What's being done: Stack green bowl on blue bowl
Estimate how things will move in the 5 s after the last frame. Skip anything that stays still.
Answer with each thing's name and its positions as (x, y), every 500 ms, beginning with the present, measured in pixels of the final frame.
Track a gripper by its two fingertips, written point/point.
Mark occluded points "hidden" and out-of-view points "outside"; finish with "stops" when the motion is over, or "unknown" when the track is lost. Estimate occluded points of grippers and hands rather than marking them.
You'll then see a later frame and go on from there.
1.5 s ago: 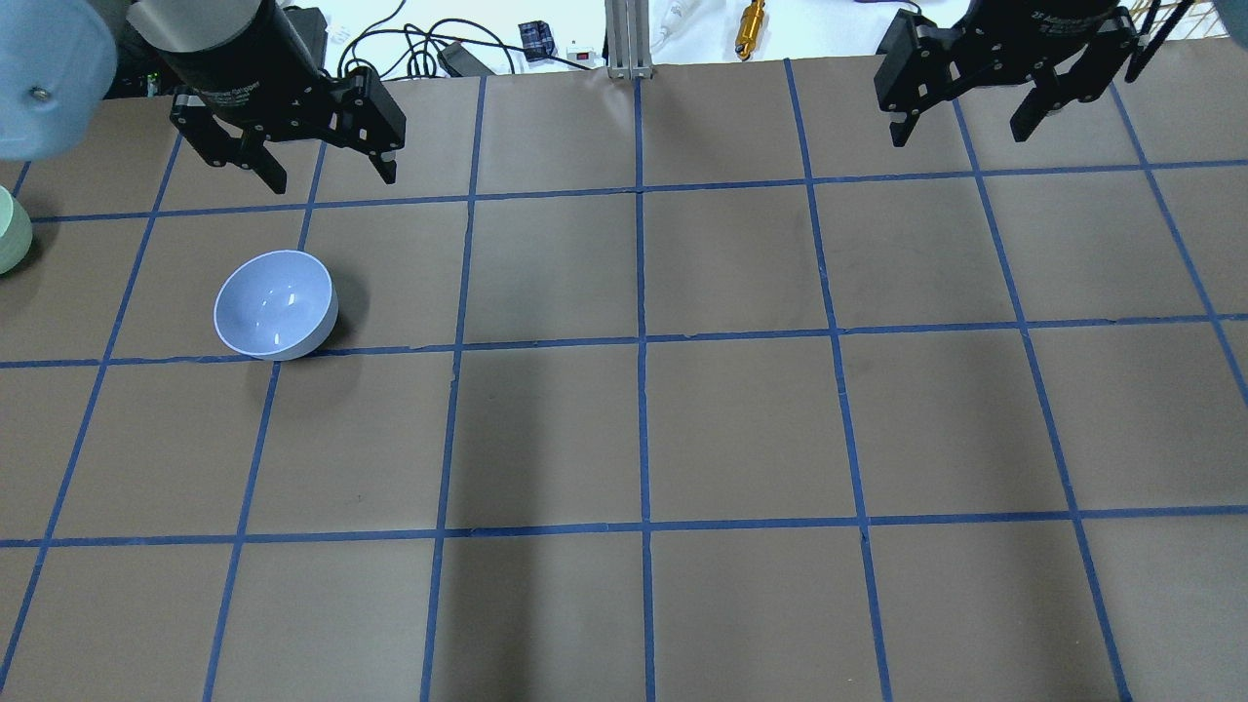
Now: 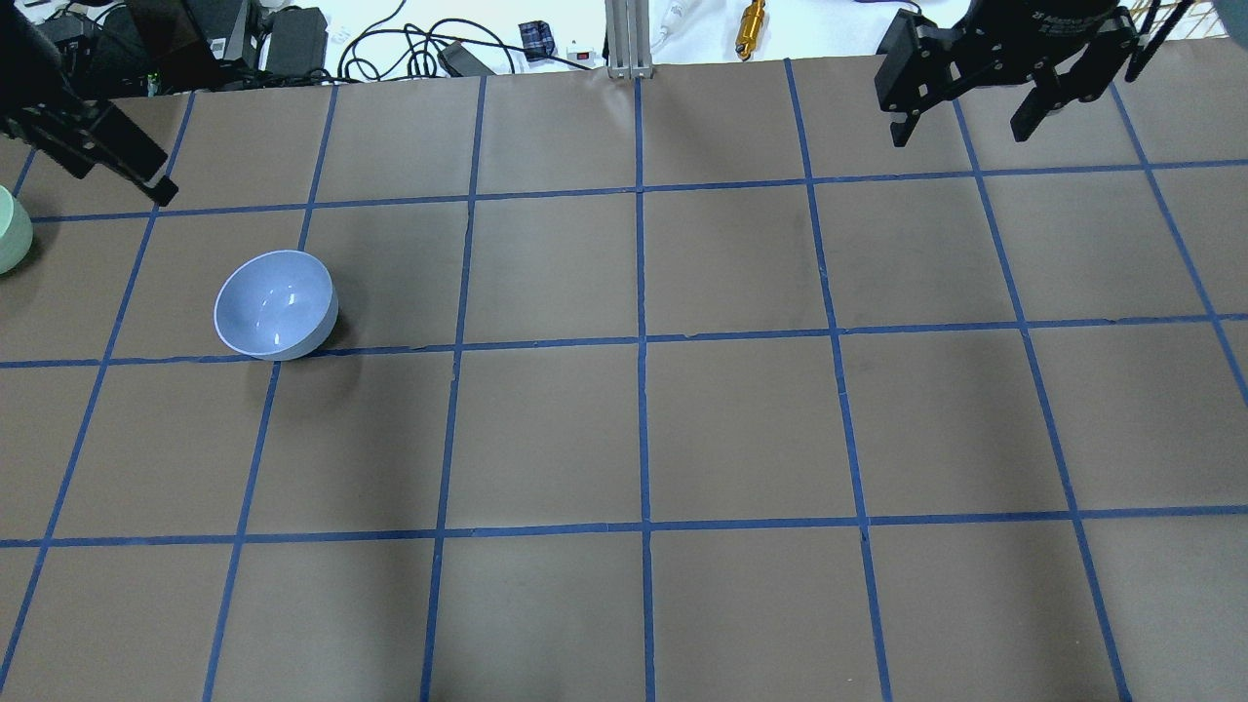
green bowl: (4, 230) (4, 230) (4, 230) (4, 230) (4, 230) (4, 230) (2, 232) (6, 232) (19, 226) (32, 221) (106, 243)
robot's left gripper: (36, 179)/(104, 209) outside outside outside outside outside outside outside outside outside (128, 291)/(129, 294)

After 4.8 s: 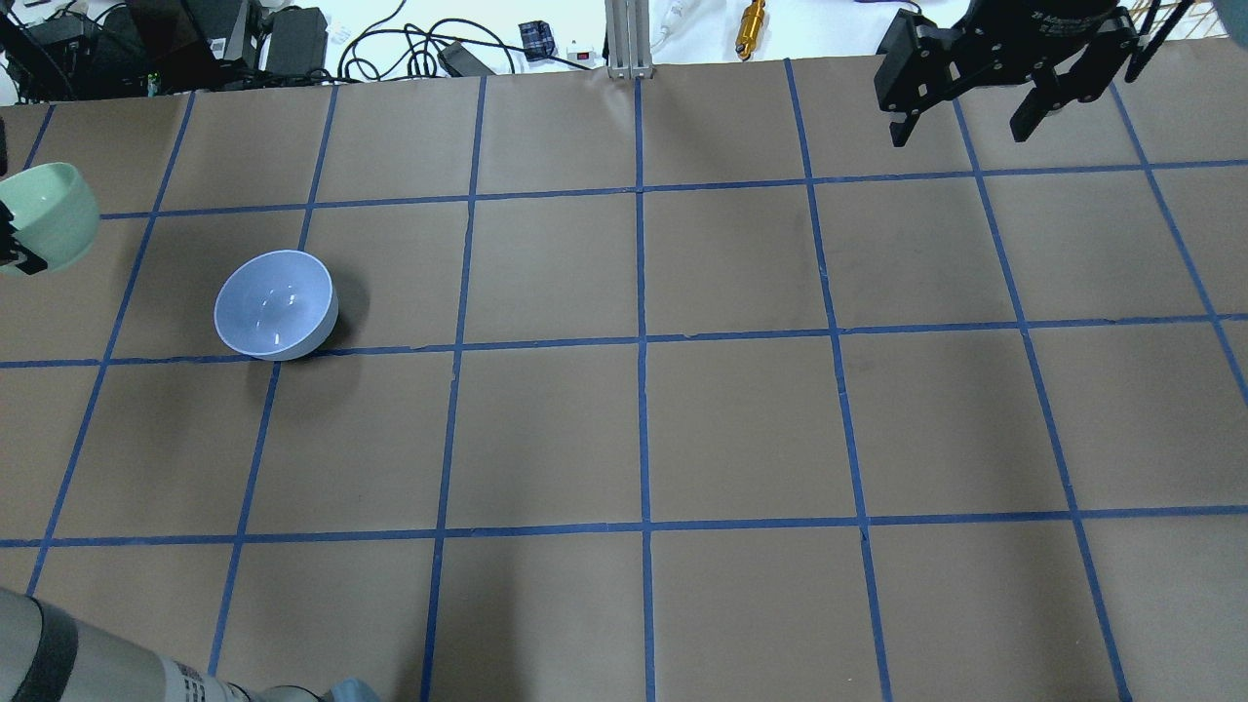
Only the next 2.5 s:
green bowl: (39, 218) (173, 264) (235, 280) (262, 293) stops
robot's left gripper: (55, 276)/(56, 279) (211, 308)/(213, 311) (277, 324)/(279, 326) (278, 313)/(294, 329) (240, 270)/(283, 314) (176, 221)/(244, 258)

